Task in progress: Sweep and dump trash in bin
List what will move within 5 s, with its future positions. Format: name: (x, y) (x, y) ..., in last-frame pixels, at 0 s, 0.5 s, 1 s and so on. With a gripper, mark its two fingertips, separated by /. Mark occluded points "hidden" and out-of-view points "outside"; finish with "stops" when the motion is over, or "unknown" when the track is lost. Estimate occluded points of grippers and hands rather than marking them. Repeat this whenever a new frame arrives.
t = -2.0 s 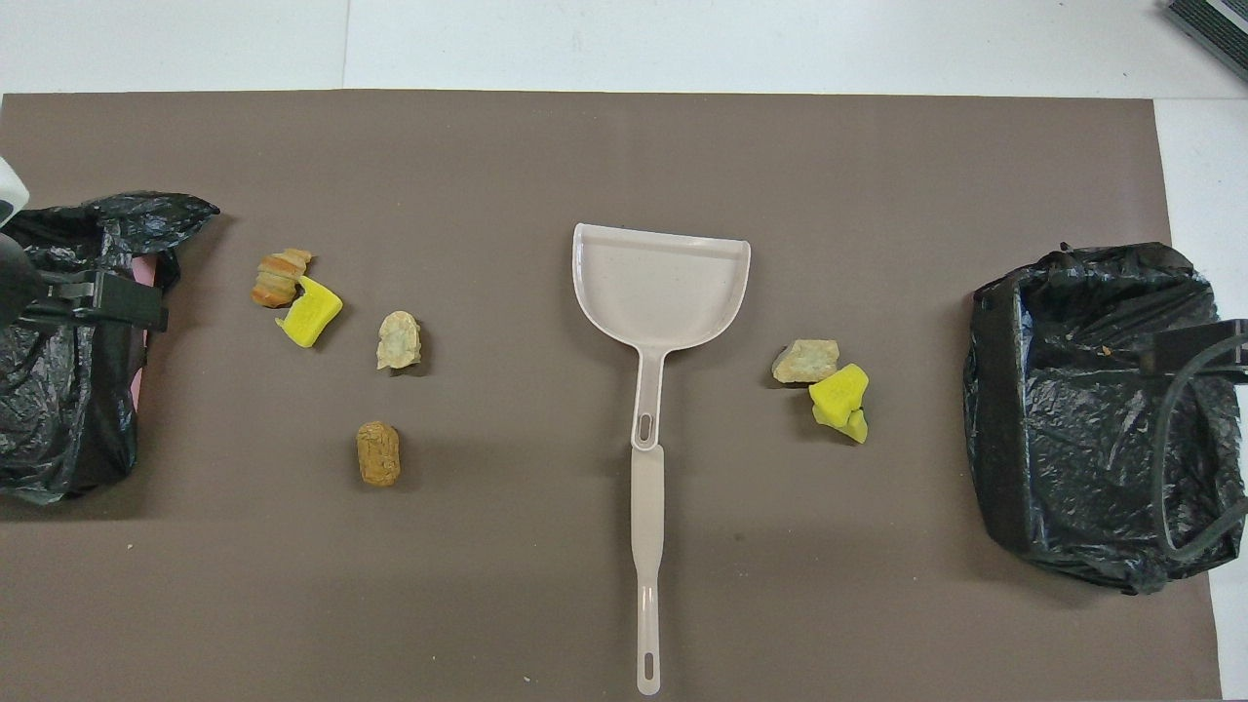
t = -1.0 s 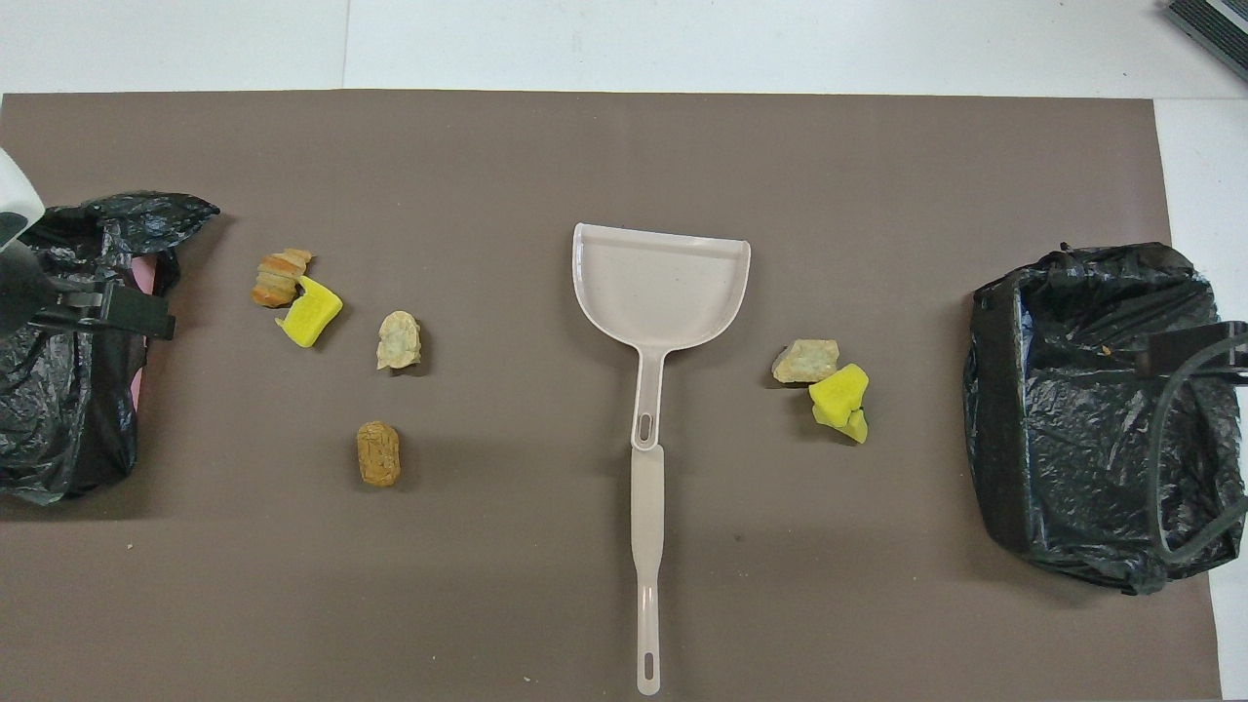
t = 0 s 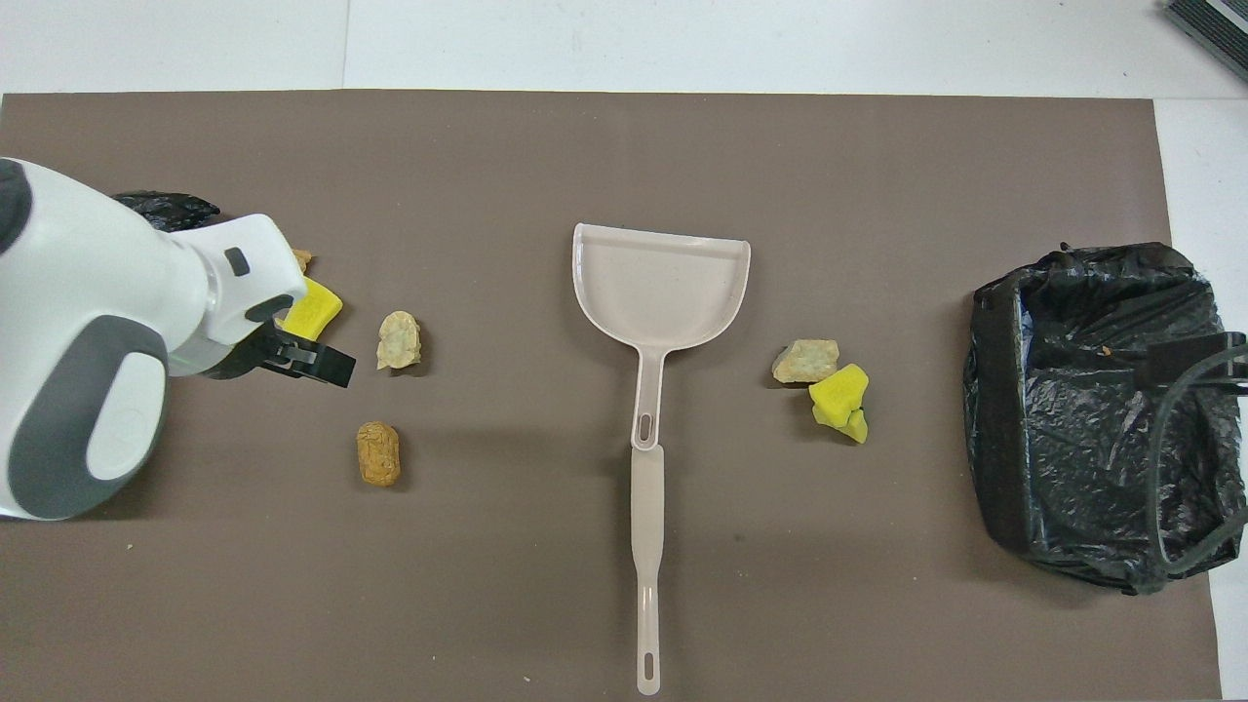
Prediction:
beige hand brush: (647, 560) (647, 560) (647, 560) (647, 560) (649, 560) (614, 547) (528, 517) (406, 421) (269, 339) (219, 289) (213, 293)
robot's left gripper: (378, 384)/(295, 362) (529, 446)/(451, 427) (644, 529)/(568, 514) (669, 577)/(595, 561) (669, 590)/(620, 579) (642, 584)/(621, 582) (547, 551)/(525, 553) (424, 456)/(401, 457) (274, 379)/(252, 376) (185, 309)/(164, 303) (203, 319)/(184, 311)
robot's right gripper: outside/(1144, 375) outside/(1143, 376) outside/(1143, 376) outside/(1140, 381) outside/(1142, 387) outside/(1142, 388) (1210, 381)/(1094, 377) (968, 336)/(868, 326) (738, 345)/(659, 326) (683, 390)/(611, 381) (665, 401)/(632, 398)

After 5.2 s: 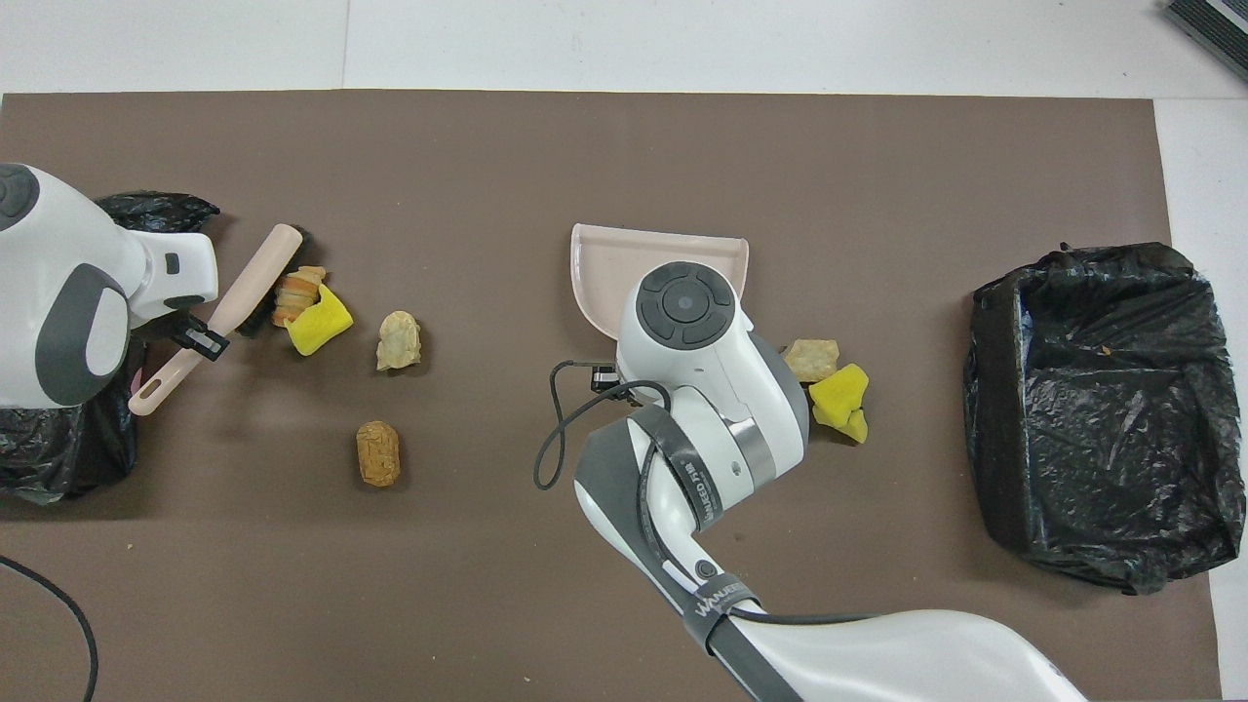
beige dustpan: (657, 304) (624, 285) (606, 338) (571, 427) (549, 453) stops
beige hand brush: (224, 312) (267, 353) (312, 377) (317, 399) (317, 408) (339, 406) (380, 423) (445, 476) (381, 481) (323, 496) (375, 524)
striped pastry piece: (296, 294) (338, 338) (374, 353) (392, 355) (397, 356) (406, 357) (443, 371) hidden (494, 414) (491, 425) (507, 420)
yellow-green sponge piece: (320, 322) (358, 367) (386, 390) (400, 396) (403, 397) (408, 398) (445, 417) (520, 488) (522, 492) stops
pale bread piece: (398, 341) (401, 343) (421, 348) (435, 351) (439, 352) (447, 353) (476, 361) (563, 439) stops
brown nugget: (378, 452) (378, 452) (378, 452) (378, 452) (378, 452) (378, 452) (386, 464) hidden hidden (392, 466) (434, 467)
robot's left gripper: (212, 345)/(195, 335) (263, 397)/(247, 386) (306, 416)/(289, 408) (306, 436)/(286, 430) (302, 439)/(282, 435) (342, 442)/(324, 434) (436, 494)/(420, 483) (425, 515)/(405, 508) (344, 511)/(322, 511) (317, 538)/(296, 541) (433, 557)/(412, 558)
robot's right gripper: (660, 400)/(636, 398) (695, 368)/(673, 380) (720, 391)/(711, 414) (684, 447)/(681, 473) (666, 456)/(661, 481) (653, 472)/(646, 496) stops

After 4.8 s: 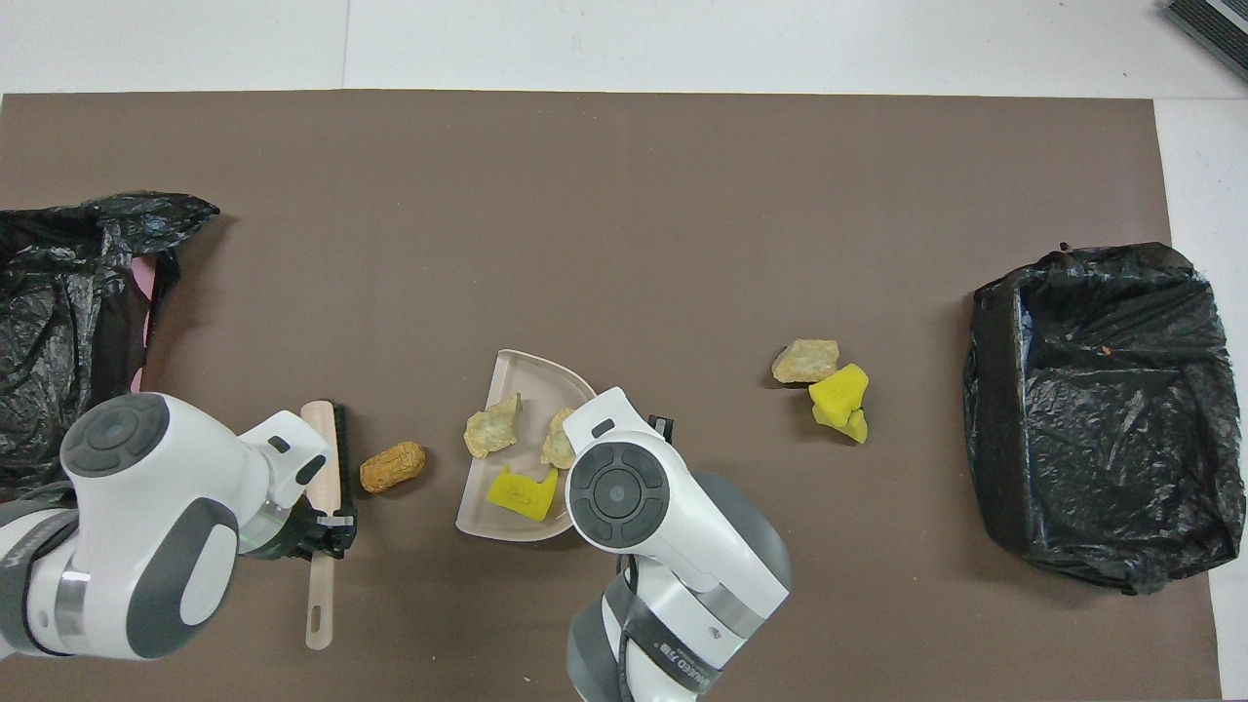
beige dustpan: (540, 449) (540, 449) (546, 443) (555, 435) (681, 404) (935, 382) (1144, 405) (1221, 437) (1207, 437) (1217, 442) (1230, 443)
beige hand brush: (324, 517) (443, 533) (448, 512) (406, 476) (389, 464) (448, 496) (531, 555) (571, 593) (583, 600) stops
striped pastry piece: (491, 425) (528, 413) (543, 400) (550, 386) (674, 348) (922, 323) (1118, 347) (1164, 378) (1070, 378) (1043, 378) (1043, 378)
yellow-green sponge piece: (523, 493) (542, 495) (563, 486) (585, 474) (718, 447) (973, 432) (1175, 459) (1227, 491) (1168, 476) stops
pale bread piece: (560, 439) (569, 443) (580, 429) (591, 406) (724, 374) (978, 356) (1176, 373) (1214, 394) (1109, 394) (1088, 395) (1108, 394)
brown nugget: (392, 466) (489, 468) (534, 461) (559, 451) (685, 423) (930, 406) (1135, 428) (1188, 455) (1082, 458) (1051, 458) (1051, 458)
robot's left gripper: (378, 551)/(357, 554) (502, 571)/(482, 569) (507, 546)/(487, 545) (418, 501)/(398, 501) (376, 487)/(356, 486) (456, 520)/(436, 519) (565, 603)/(545, 604) (584, 630)/(564, 632) (593, 608)/(525, 621) (502, 494)/(432, 520) (384, 396)/(308, 408)
robot's right gripper: (658, 465)/(653, 490) (658, 465)/(653, 490) (658, 465)/(653, 490) (661, 462)/(656, 487) (789, 454)/(778, 482) (1098, 432)/(1088, 463) outside outside outside outside outside

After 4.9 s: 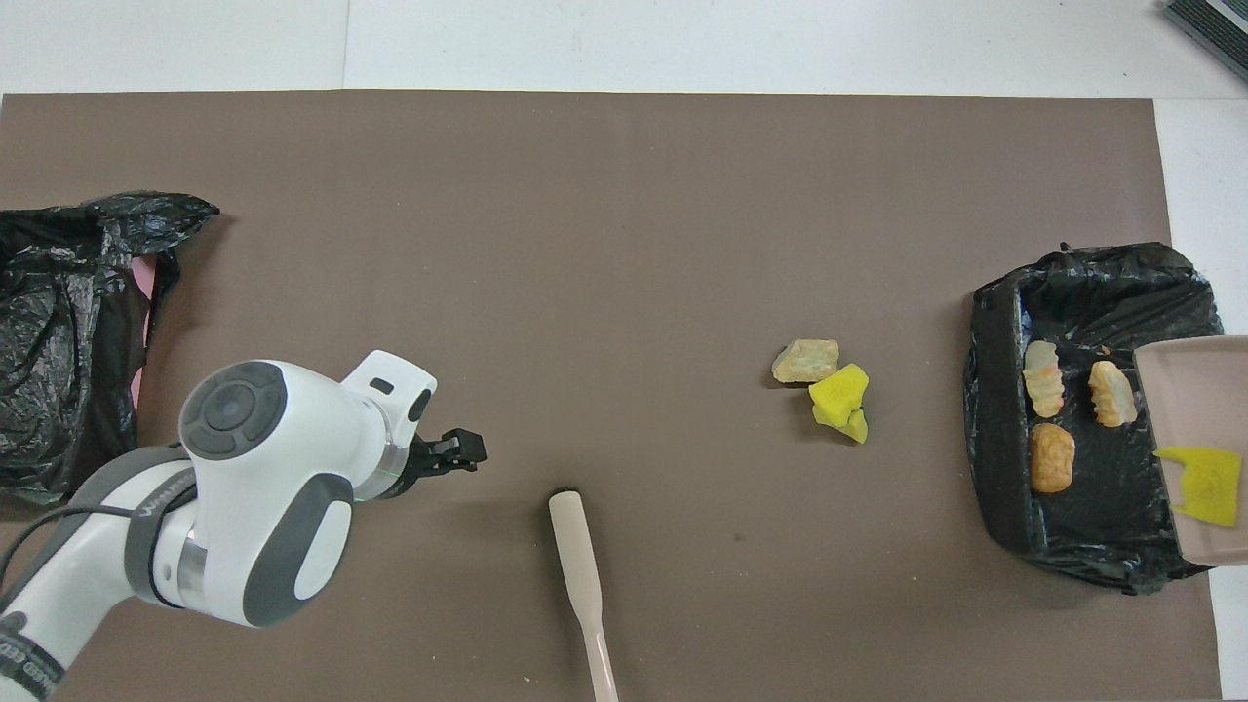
beige dustpan: (1236, 450) (1213, 425) (1193, 384) (969, 298) (772, 257) (589, 253) (568, 269) (560, 275) stops
yellow-green sponge piece: (1205, 484) (1098, 476) stops
robot's left gripper: (419, 420)/(344, 439) (296, 350)/(217, 353) (219, 324)/(134, 325) (166, 323)/(69, 329) (116, 332)/(6, 334) (122, 332)/(13, 334) (118, 332)/(9, 335) (118, 332)/(9, 335) (118, 332)/(9, 335) (118, 332)/(9, 335) (192, 333)/(84, 328)
robot's right gripper: outside outside outside (1153, 375)/(1131, 405) (845, 372)/(817, 386) (623, 362)/(597, 366) (578, 367)/(554, 368) (597, 365)/(537, 367) (658, 429)/(574, 437) (659, 583)/(575, 606) (645, 646)/(570, 678)

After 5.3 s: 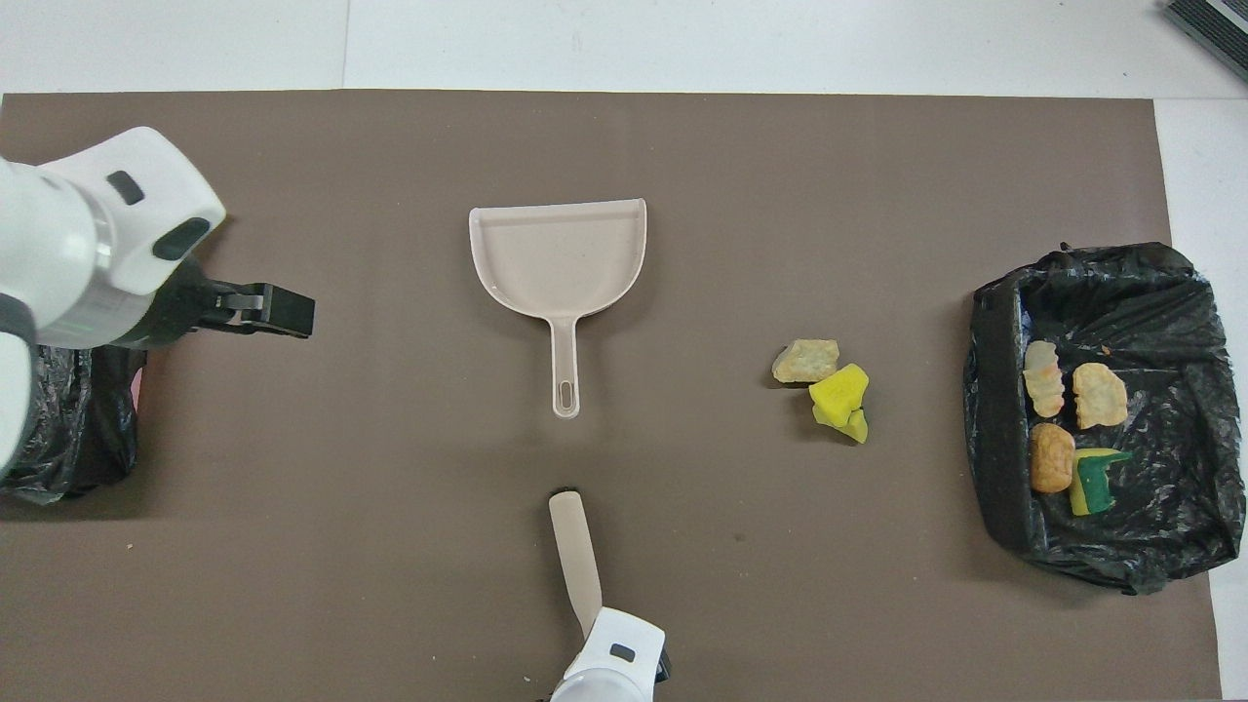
beige dustpan: (560, 275) (560, 275) (560, 275) (560, 275) (560, 275) (545, 265) (521, 255) (527, 285) (536, 310) (559, 352) (601, 399)
beige hand brush: (587, 603) (587, 603) (567, 610) (594, 601) (631, 592) (745, 525) (912, 420) (852, 436) (794, 445) (820, 445) (774, 467)
beige bread chunk: (805, 361) (805, 361) (805, 361) (805, 361) (805, 361) (805, 361) (801, 362) (771, 366) (718, 371) (719, 368) (707, 362)
yellow-green sponge wedge: (839, 392) (839, 392) (839, 392) (839, 392) (839, 392) (839, 392) (831, 395) (790, 405) (733, 413) (736, 412) (708, 411)
small yellow-green sponge scrap: (844, 423) (844, 423) (844, 423) (844, 423) (844, 423) (844, 423) (843, 426) (816, 437) (759, 447) (761, 447) (726, 445)
robot's left gripper: (293, 323)/(190, 317) (446, 323)/(359, 319) (574, 327)/(499, 330) (591, 342)/(523, 343) (576, 353)/(540, 354) (560, 344)/(536, 345) (490, 338)/(466, 331) (451, 349)/(434, 330) (428, 359)/(420, 335) (479, 397)/(475, 372) (512, 427)/(510, 402)
robot's right gripper: (638, 659)/(568, 693) (639, 669)/outside (611, 675)/(589, 686) (624, 673)/(604, 683) (731, 649)/(708, 655) (883, 540)/(858, 541) (977, 480)/(953, 486) (882, 498)/(862, 505) (818, 510)/(797, 514) (855, 526)/(832, 526) (808, 546)/(786, 549)

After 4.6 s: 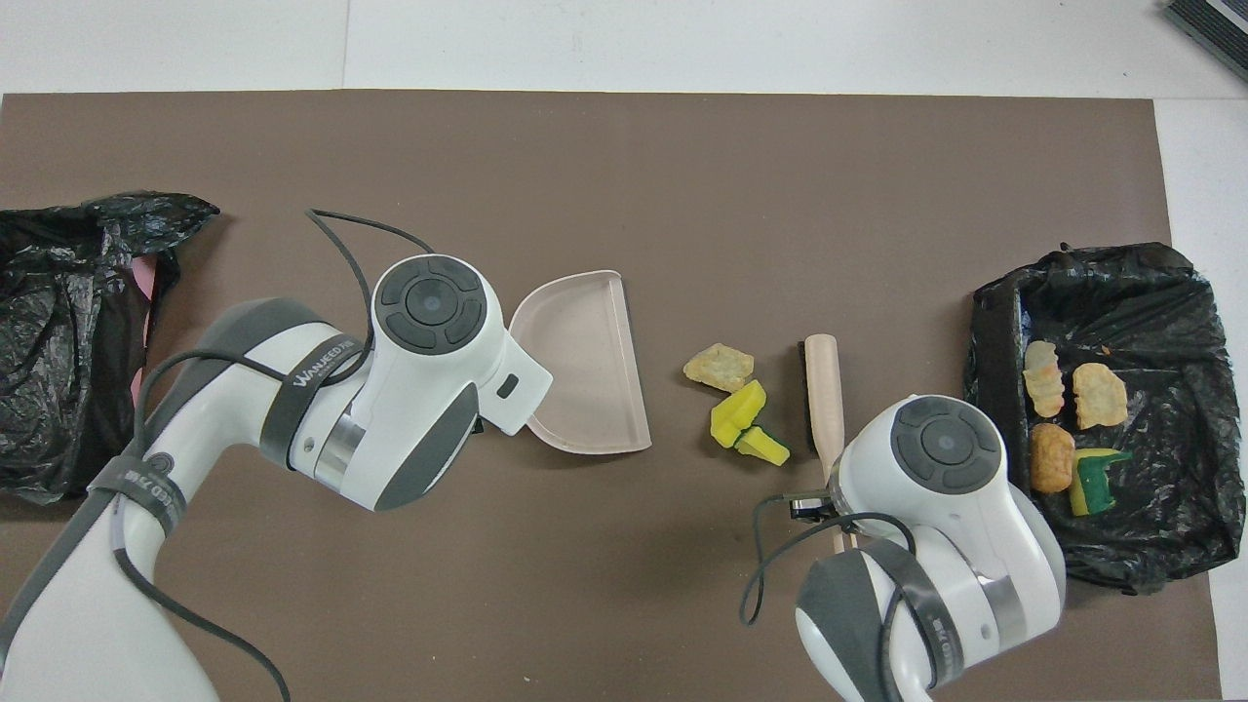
beige dustpan: (567, 369) (614, 411) (614, 413) (601, 398) (558, 348) (463, 285) (322, 247) (181, 268) (68, 304) (12, 314) (1, 327)
beige hand brush: (831, 445) (751, 476) (708, 468) (711, 495) (759, 576) (667, 590) (609, 591) (608, 589) (614, 581) stops
beige bread chunk: (720, 367) (702, 361) (645, 365) (589, 354) (539, 309) (446, 246) (313, 205) (180, 222) (61, 255) hidden hidden
yellow-green sponge wedge: (737, 411) (696, 411) (653, 405) (607, 385) (561, 338) (467, 277) (326, 242) (186, 263) (64, 299) hidden hidden
small yellow-green sponge scrap: (762, 447) (712, 445) (664, 456) (616, 449) (571, 403) (482, 346) (343, 315) (200, 337) (71, 373) hidden hidden
robot's left gripper: (491, 405)/(488, 380) (515, 433)/(513, 409) (516, 434)/(514, 410) (508, 421)/(505, 397) (435, 364)/(431, 340) (331, 309)/(327, 283) (200, 286)/(195, 260) (53, 313)/(49, 285) outside outside outside
robot's right gripper: (858, 538)/(835, 539) (776, 546)/(755, 549) (694, 534)/(673, 536) (793, 588)/(767, 592) (785, 679)/(758, 685) (651, 675)/(626, 676) (628, 668)/(605, 669) (624, 663)/(602, 665) (633, 653)/(611, 654) (640, 648)/(598, 650) (662, 565)/(586, 566)

